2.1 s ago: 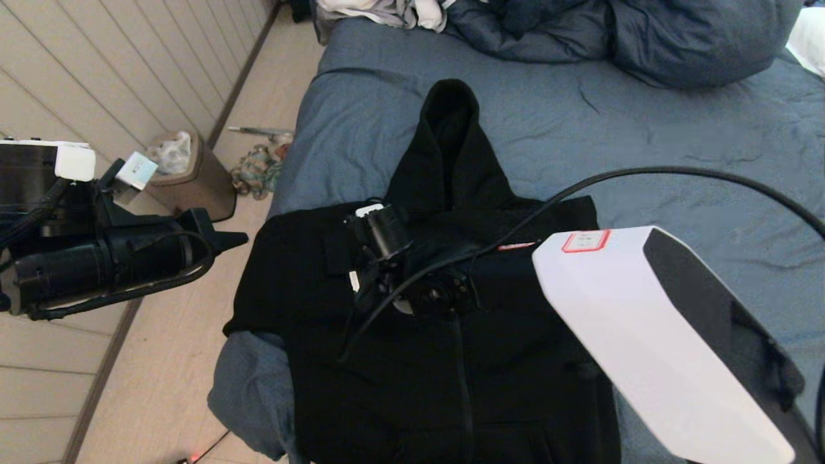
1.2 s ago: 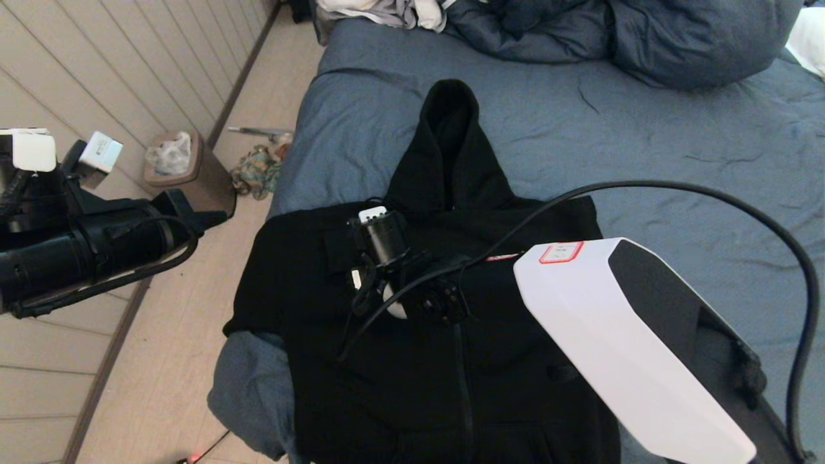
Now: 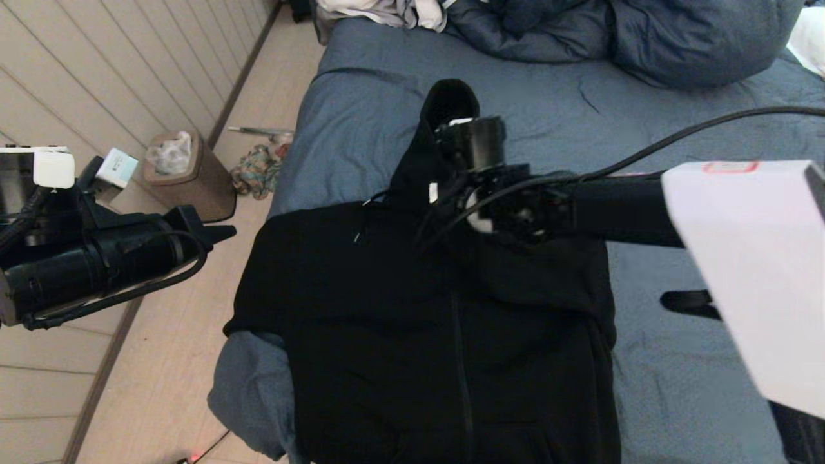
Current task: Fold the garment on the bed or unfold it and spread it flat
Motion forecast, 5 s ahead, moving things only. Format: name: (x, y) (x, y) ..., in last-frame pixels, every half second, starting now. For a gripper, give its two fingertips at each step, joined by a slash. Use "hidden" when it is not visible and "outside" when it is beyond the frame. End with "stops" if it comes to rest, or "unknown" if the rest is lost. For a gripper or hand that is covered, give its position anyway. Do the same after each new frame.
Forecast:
black zip-up hoodie: (438, 313) (455, 305) (470, 302) (474, 308) stops
robot's left gripper: (234, 234)/(235, 233) (233, 233)/(234, 233) (234, 235)/(235, 234) (235, 237)/(236, 237) (235, 237)/(236, 236) (202, 222)/(203, 222) (98, 282)/(99, 281) outside outside outside outside
robot's right gripper: (450, 189)/(453, 189) (645, 126)/(650, 126) (794, 149)/(800, 149) (823, 184)/outside (807, 195)/outside outside outside outside outside outside outside

